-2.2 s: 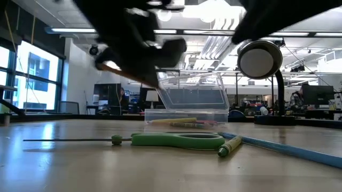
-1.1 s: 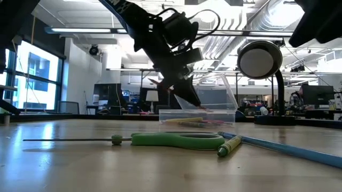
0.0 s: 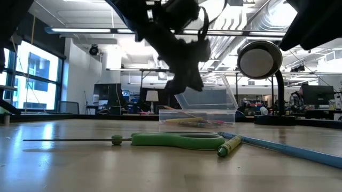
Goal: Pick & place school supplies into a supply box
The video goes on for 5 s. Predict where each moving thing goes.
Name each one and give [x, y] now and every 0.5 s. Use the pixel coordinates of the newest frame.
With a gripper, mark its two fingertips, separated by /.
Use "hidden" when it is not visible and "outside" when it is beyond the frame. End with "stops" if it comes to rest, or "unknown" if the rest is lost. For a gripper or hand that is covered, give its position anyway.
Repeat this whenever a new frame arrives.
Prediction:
blue pencil: [289, 150] [289, 150] [289, 150] [289, 150] [289, 150] [289, 150] [289, 148] [290, 145] [291, 141] [291, 140] [289, 139]
robot's left gripper: [202, 86]/[200, 90] [155, 55]/[156, 55] [128, 32]/[129, 30] [150, 23]/[153, 15] [168, 64]/[172, 61] [173, 60]/[177, 57] [173, 60]/[177, 57] [172, 60]/[176, 58] [173, 60]/[176, 57] [177, 56]/[181, 53] [178, 54]/[182, 51]
robot's right gripper: [301, 47]/[284, 47] [257, 30]/[255, 30] [249, 60]/[246, 59] [262, 72]/[256, 75] [267, 82]/[262, 88] [267, 110]/[266, 114] [260, 141]/[262, 139] [267, 140]/[269, 135] [264, 156]/[267, 153] [262, 154]/[264, 152] [255, 150]/[257, 147]

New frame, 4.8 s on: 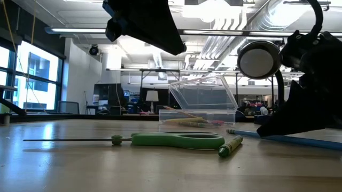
blue pencil: [291, 140] [285, 138] [278, 135] [271, 133] [246, 115] [220, 96] [208, 89] [204, 93] [193, 110] [182, 125] [169, 127]
robot's left gripper: [178, 54]/[182, 51] [178, 54]/[182, 51] [177, 54]/[181, 52] [177, 54]/[181, 52] [178, 38]/[183, 34] outside outside outside outside stops
robot's right gripper: [261, 149]/[264, 148] [241, 143]/[243, 140] [228, 136]/[233, 134] [229, 136]/[230, 135] [228, 127]/[229, 127] [193, 82]/[193, 82] [186, 84]/[186, 84] [180, 87]/[180, 87] [178, 93]/[179, 90] [179, 97]/[180, 93] [188, 100]/[189, 95]

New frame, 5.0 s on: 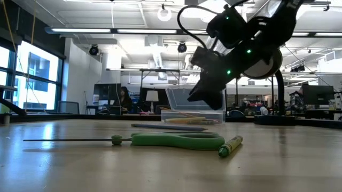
orange pencil: [185, 115] [187, 115] [188, 115] [191, 115] [206, 105] [212, 113] [218, 113] [225, 112] [233, 109] [227, 110] [224, 111]
clear plastic supply box: [193, 104] [195, 104] [197, 104] [200, 103] [215, 91] [223, 98] [232, 94] [236, 92] [242, 91] [233, 91] [233, 91]
robot's left gripper: outside outside outside outside outside outside outside outside outside outside [182, 40]/[186, 38]
robot's right gripper: [188, 100]/[189, 95] [193, 106]/[195, 104] [206, 119]/[207, 117] [217, 127]/[217, 127] [240, 108]/[239, 108] [249, 126]/[245, 123] [257, 102]/[249, 101] [240, 91]/[235, 90] [241, 89]/[237, 87] [235, 82]/[229, 83] [237, 82]/[231, 83]

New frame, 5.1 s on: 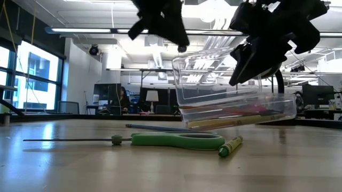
orange pencil: [224, 111] [222, 117] [224, 117] [222, 117] [223, 118] [223, 118] [223, 118] [221, 118] [217, 118] [212, 117] [209, 117]
clear plastic supply box: [233, 91] [232, 99] [234, 99] [234, 98] [231, 98] [230, 98] [230, 98] [229, 98] [226, 98] [220, 99] [216, 100]
robot's left gripper: [184, 45]/[188, 43] [190, 61]/[194, 60] [190, 66]/[194, 64] [191, 62]/[195, 60] [196, 61]/[199, 60] [198, 60]/[202, 58] [199, 60]/[202, 58] [199, 57]/[202, 55] [197, 27]/[200, 24] outside outside
robot's right gripper: [237, 82]/[231, 83] [245, 105]/[238, 106] [236, 90]/[229, 91] [240, 86]/[231, 88] [279, 89]/[262, 95] [302, 1]/[273, 23] [260, 15]/[249, 30] [261, 89]/[250, 96] [218, 129]/[219, 125] [216, 137]/[217, 131] [198, 121]/[199, 118]

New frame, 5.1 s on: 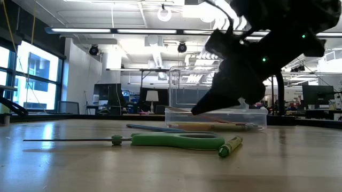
orange pencil: [208, 117] [207, 117] [207, 117] [207, 117] [207, 117] [211, 117] [214, 117] [213, 117] [203, 118] [193, 123] [192, 123]
blue pencil: [165, 129] [165, 129] [165, 129] [165, 129] [165, 129] [165, 129] [165, 129] [165, 129] [160, 129] [139, 130] [126, 132]
clear plastic supply box: [215, 100] [214, 100] [214, 100] [214, 100] [212, 98] [218, 99] [221, 100] [220, 99] [207, 94] [188, 99] [188, 99]
robot's right gripper: [192, 114]/[193, 111] [188, 100]/[190, 98] [192, 84]/[195, 86] [167, 115]/[173, 114] [163, 119]/[169, 119] [175, 126]/[181, 124] [174, 102]/[178, 102] [198, 107]/[202, 107] [176, 134]/[182, 132] [178, 106]/[183, 105] [188, 56]/[191, 59]

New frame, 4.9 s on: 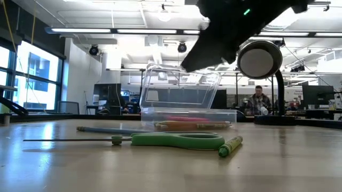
green-handled scissors: [134, 141] [134, 141] [134, 141] [129, 140] [121, 140] [117, 138] [115, 137] [114, 137] [114, 137] [113, 137] [106, 136]
green crayon: [230, 146] [230, 146] [230, 146] [225, 145] [216, 144] [213, 143] [215, 143] [224, 144] [222, 145] [221, 137] [216, 109]
robot's right gripper: [181, 67]/[185, 70] [290, 34]/[264, 46] [254, 108]/[233, 109] [237, 150]/[222, 147] [235, 103]/[218, 104] [219, 148]/[205, 147] [237, 179]/[222, 175] [263, 168]/[248, 163] [240, 188]/[224, 179] outside [188, 94]/[187, 93]

